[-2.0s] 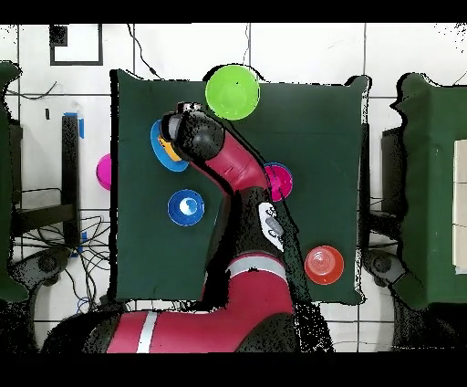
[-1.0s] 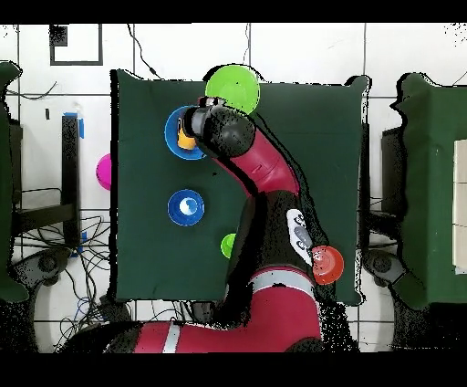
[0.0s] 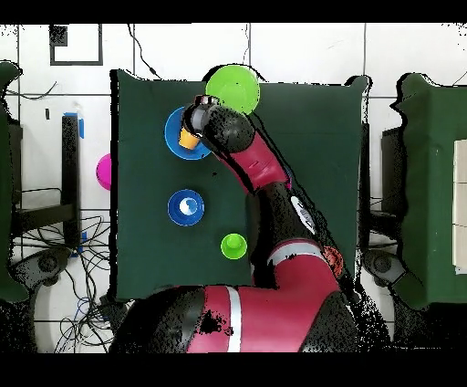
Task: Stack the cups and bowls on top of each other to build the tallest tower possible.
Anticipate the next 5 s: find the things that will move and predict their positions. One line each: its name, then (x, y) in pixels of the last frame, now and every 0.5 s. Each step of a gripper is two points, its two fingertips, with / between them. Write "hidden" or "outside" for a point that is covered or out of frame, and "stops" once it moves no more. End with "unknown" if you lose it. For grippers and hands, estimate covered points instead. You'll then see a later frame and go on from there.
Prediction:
large blue bowl: (191, 133) (191, 133) (193, 134) (207, 144) stops
orange cup: (190, 135) (193, 137) (194, 136) (211, 143) hidden hidden (204, 147) stops
gripper: (199, 104)/(196, 118) (188, 109)/(184, 123) (189, 121)/(187, 135) (204, 134)/(203, 148) (207, 128)/(205, 143) (214, 119)/(211, 134) (228, 114)/(224, 129) (239, 111)/(236, 127) (245, 110)/(241, 125) (230, 104)/(225, 119) (215, 99)/(210, 114)

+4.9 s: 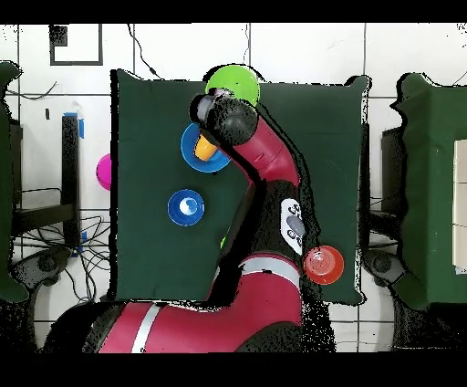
gripper: (219, 100)/(214, 115) (208, 100)/(203, 115) (209, 107)/(205, 121) (226, 108)/(222, 123) (237, 105)/(232, 119) (241, 106)/(235, 120) (235, 113)/(229, 126) (213, 123)/(208, 136) (205, 123)/(200, 137) (206, 129)/(202, 142) (213, 131)/(209, 144)

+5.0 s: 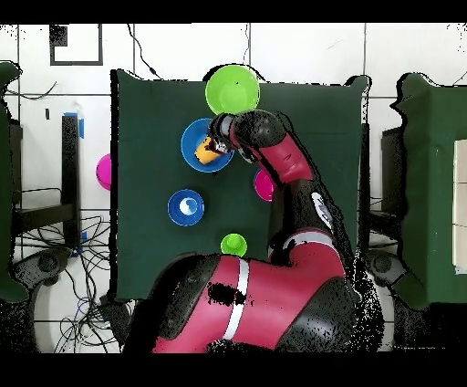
large blue bowl: (207, 145) (208, 145) (208, 145) (208, 145) (207, 146) (197, 153) (191, 158) stops
orange cup: (209, 149) (209, 146) (209, 145) (209, 145) (208, 145) (198, 151) (193, 156) stops
gripper: (214, 131)/(210, 144) (226, 130)/(221, 143) (241, 131)/(236, 144) (252, 131)/(246, 144) (237, 131)/(231, 144) (218, 135)/(213, 148) (211, 137)/(206, 150) (210, 138)/(205, 151) (215, 138)/(211, 152) (224, 139)/(219, 153) (227, 146)/(221, 159)

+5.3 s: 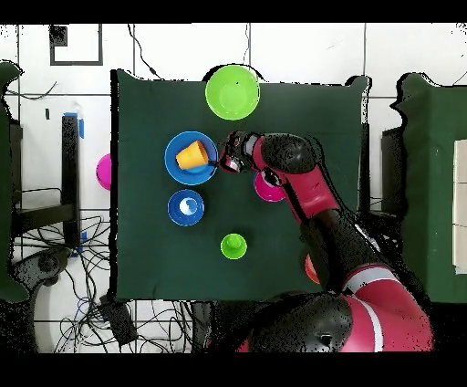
gripper: (219, 146)/(214, 159) (205, 141)/(200, 155) (203, 147)/(199, 161) (210, 146)/(206, 160) (217, 143)/(213, 157) (222, 143)/(218, 156) (213, 137)/(209, 150) (208, 136)/(204, 149) (207, 135)/(203, 149) stops

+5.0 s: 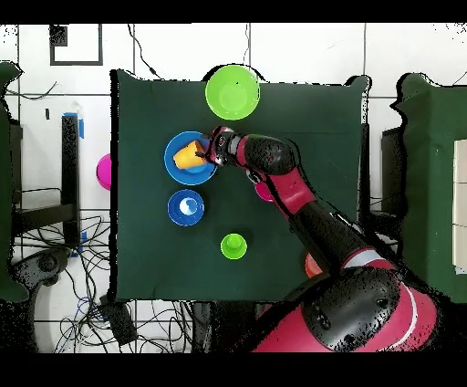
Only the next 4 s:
gripper: (203, 137)/(199, 150) (195, 142)/(191, 155) (192, 142)/(188, 155) (193, 141)/(189, 155) (199, 138)/(194, 151) (204, 141)/(199, 154) (209, 151)/(204, 163) (208, 156)/(203, 168) (199, 157)/(194, 169)

